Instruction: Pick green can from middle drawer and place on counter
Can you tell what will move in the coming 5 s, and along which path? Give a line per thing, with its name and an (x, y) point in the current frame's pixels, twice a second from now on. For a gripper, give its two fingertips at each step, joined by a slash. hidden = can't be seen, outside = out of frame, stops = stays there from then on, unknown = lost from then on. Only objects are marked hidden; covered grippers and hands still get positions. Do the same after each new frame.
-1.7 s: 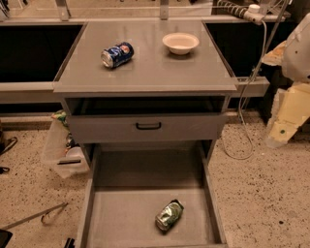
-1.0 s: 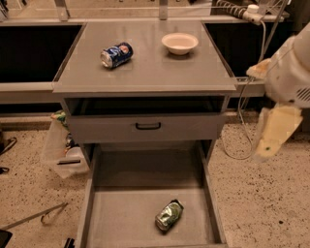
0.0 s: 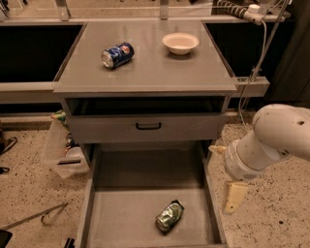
robot gripper: (209, 148)/(228, 213) (202, 155)/(219, 220) (196, 161)/(210, 226) (181, 171)/(193, 232) (167, 180)/(176, 237) (162, 182)/(173, 237) (158, 186)/(172, 238) (157, 190)/(174, 240) (158, 196)/(173, 239) (158, 202)/(169, 237) (157, 209)/(166, 234)

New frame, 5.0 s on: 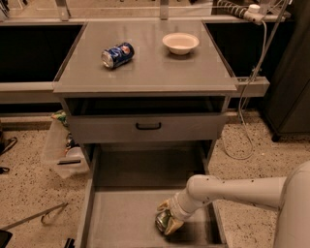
green can: (169, 217) (166, 202) (163, 188) (161, 178) (162, 169) (159, 134) (158, 105) (156, 86) (155, 83) (154, 73) (154, 62)
robot gripper: (157, 209)/(166, 234) (155, 194)/(165, 219) (152, 180)/(163, 205) (150, 170)/(163, 195) (151, 161)/(163, 187) (147, 125)/(160, 153) (145, 94)/(158, 124) (143, 74)/(156, 106) (141, 71)/(155, 102) (143, 60)/(153, 90) (144, 49)/(151, 77)

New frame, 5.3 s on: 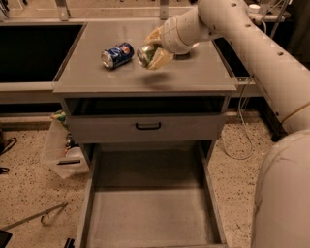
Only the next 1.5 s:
green can: (153, 56) (155, 67) stops
robot gripper: (144, 42)/(149, 69) (143, 54)/(147, 79) stops

